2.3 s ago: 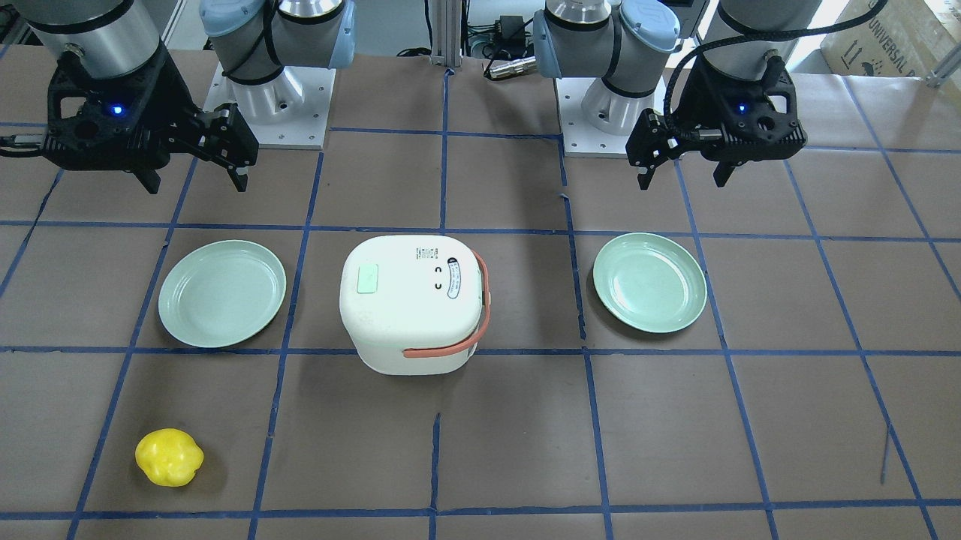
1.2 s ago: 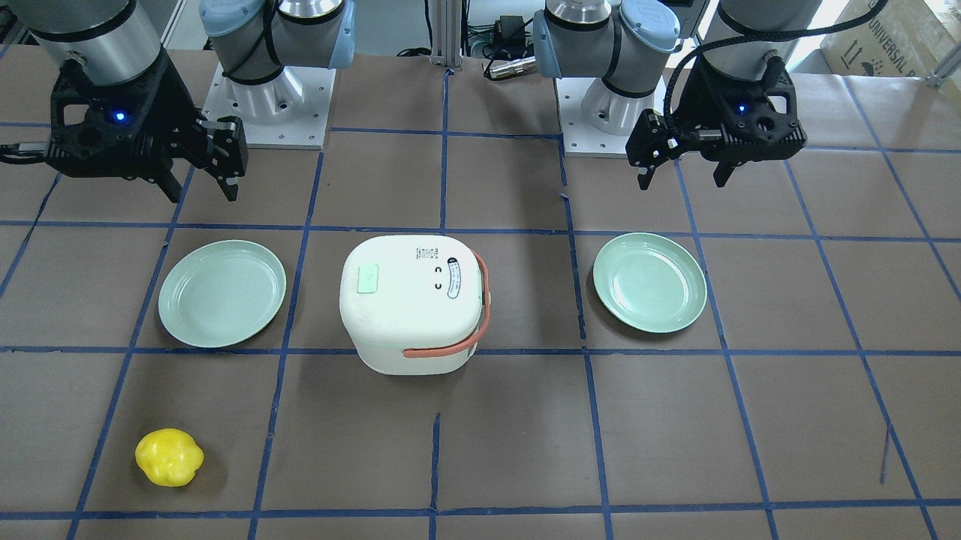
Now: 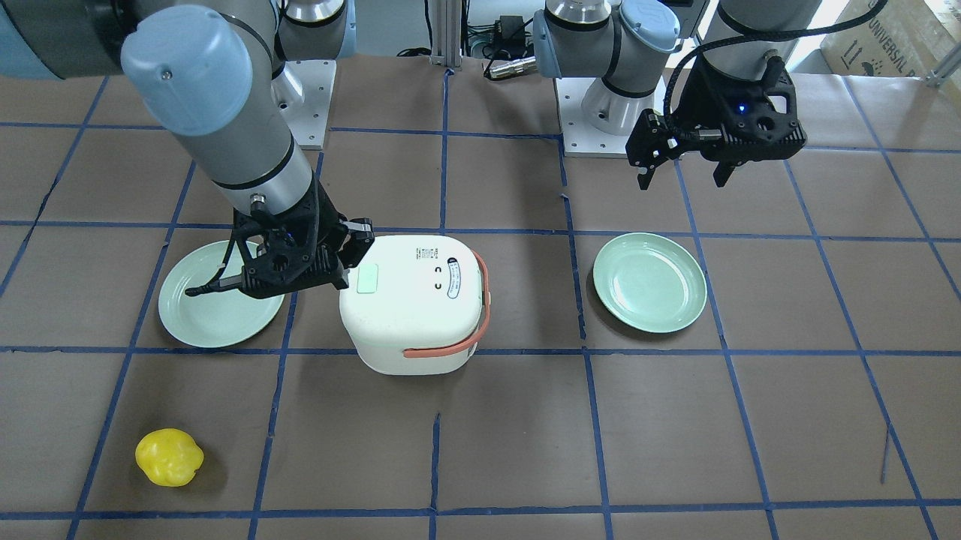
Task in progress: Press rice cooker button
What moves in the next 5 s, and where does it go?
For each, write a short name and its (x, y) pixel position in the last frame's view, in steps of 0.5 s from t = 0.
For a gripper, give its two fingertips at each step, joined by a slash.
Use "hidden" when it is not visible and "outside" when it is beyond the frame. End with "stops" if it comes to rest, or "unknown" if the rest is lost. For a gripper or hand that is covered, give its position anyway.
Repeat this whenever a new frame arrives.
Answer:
robot's right gripper: (342, 278)/(342, 278) (365, 292)/(365, 292) (365, 287)/(365, 287) (363, 275)/(363, 275) (374, 270)/(374, 270) (373, 272)/(373, 272) (370, 276)/(370, 276) stops

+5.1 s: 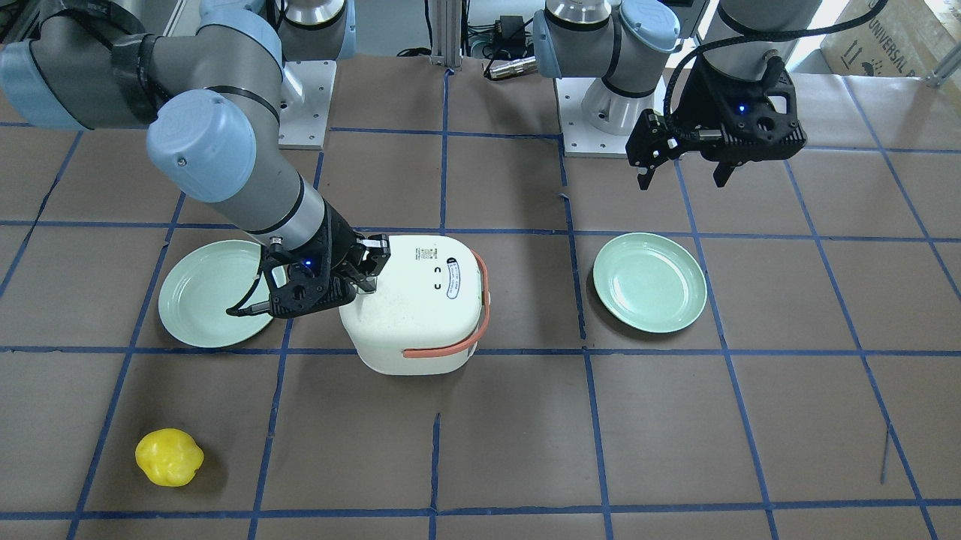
robot's right gripper: (370, 282)/(370, 282) (371, 280)/(370, 280) (376, 275)/(361, 279) (378, 244)/(309, 264) (318, 210)/(241, 225) (263, 207)/(182, 212) (254, 199)/(175, 202) (263, 191)/(190, 193) (263, 185)/(188, 188) (263, 183)/(187, 185) (262, 191)/(185, 194)

